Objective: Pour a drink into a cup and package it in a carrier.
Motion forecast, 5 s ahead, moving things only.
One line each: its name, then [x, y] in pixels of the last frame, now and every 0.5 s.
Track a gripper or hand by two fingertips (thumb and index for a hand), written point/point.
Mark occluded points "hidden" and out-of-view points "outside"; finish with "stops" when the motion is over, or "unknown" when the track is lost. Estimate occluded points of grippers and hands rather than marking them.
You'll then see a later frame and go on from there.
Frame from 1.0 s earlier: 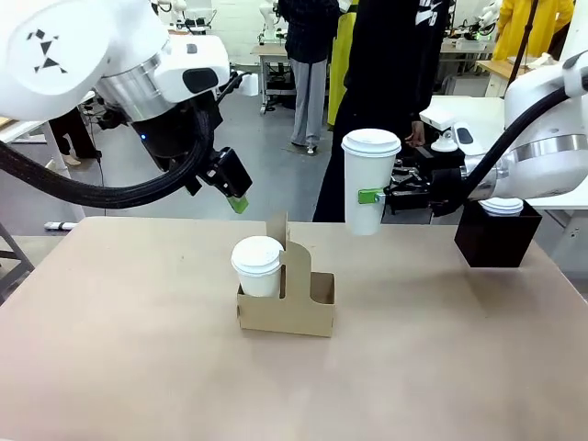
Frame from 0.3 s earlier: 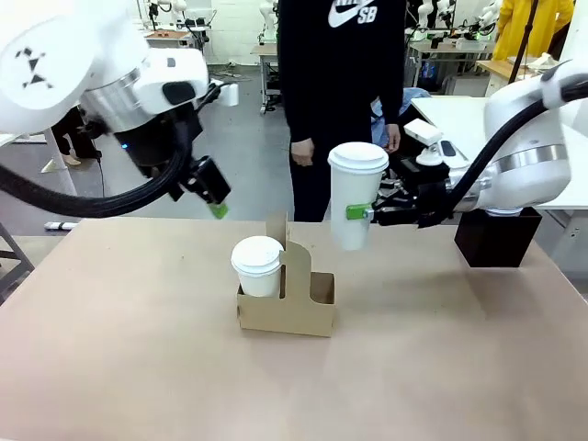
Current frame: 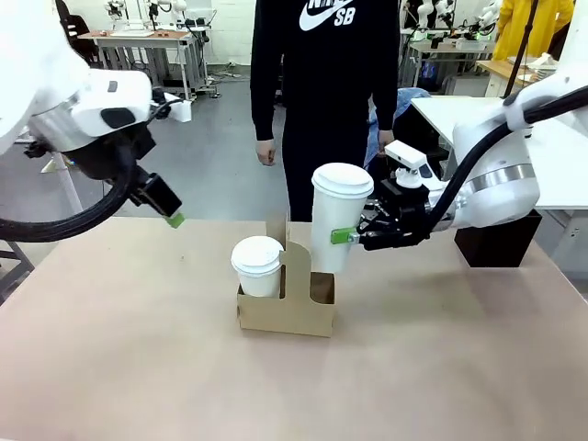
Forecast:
white lidded paper cup: [337, 218] [330, 234] [329, 247] [325, 264] [320, 277] stops
hand on the left: [273, 158]/[271, 165] [278, 164]/[276, 172] [276, 179]/[274, 187] [256, 211]/[252, 218] [244, 226]/[239, 233] [258, 225]/[253, 232] [269, 216]/[264, 223] [272, 215]/[266, 223] [275, 215]/[269, 222] [277, 214]/[271, 221] [282, 208]/[275, 218]
hand on the right: [381, 148]/[383, 155] [380, 169]/[382, 176] [378, 180]/[381, 187] [374, 196]/[378, 204] [369, 209]/[374, 218] [373, 216]/[378, 224] outside outside outside [385, 219]/[392, 222] [382, 218]/[387, 222]
robot's right gripper: [314, 211]/[331, 232] [306, 227]/[326, 249] [303, 241]/[322, 263] [303, 257]/[320, 279] [297, 273]/[315, 295] [298, 270]/[319, 296] [313, 253]/[333, 280] [347, 238]/[363, 264] [429, 224]/[421, 247] [493, 232]/[464, 246] [482, 242]/[456, 257]

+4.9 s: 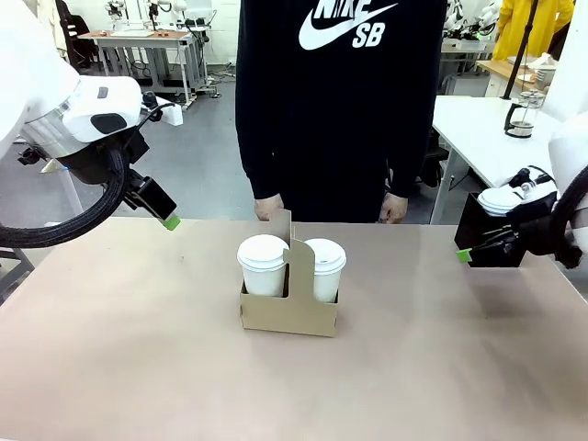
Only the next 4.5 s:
white lidded paper cup: [320, 281] [320, 281] [322, 278] [358, 226] [415, 141] [510, 124] hidden hidden hidden hidden
white lidded paper cup: [266, 277] [266, 277] [267, 270] [319, 223] [405, 151] [484, 118] [526, 119] [536, 121] stops
brown cardboard cup carrier: [289, 285] [289, 285] [291, 281] [336, 231] [410, 151] [496, 125] [538, 120] [547, 122] stops
hand on the left: [281, 212]/[275, 220] [286, 191]/[278, 207] [297, 209]/[290, 225] [345, 182]/[347, 191] [413, 107]/[428, 108] [506, 87]/[515, 87] [553, 86]/[562, 88] [564, 91]/[574, 91] [452, 153]/[460, 156] [385, 190]/[391, 195]
hand on the right: [381, 219]/[388, 222] [383, 216]/[386, 222] [373, 195]/[373, 201] [372, 170]/[371, 177] [380, 152]/[379, 159] outside outside outside outside outside

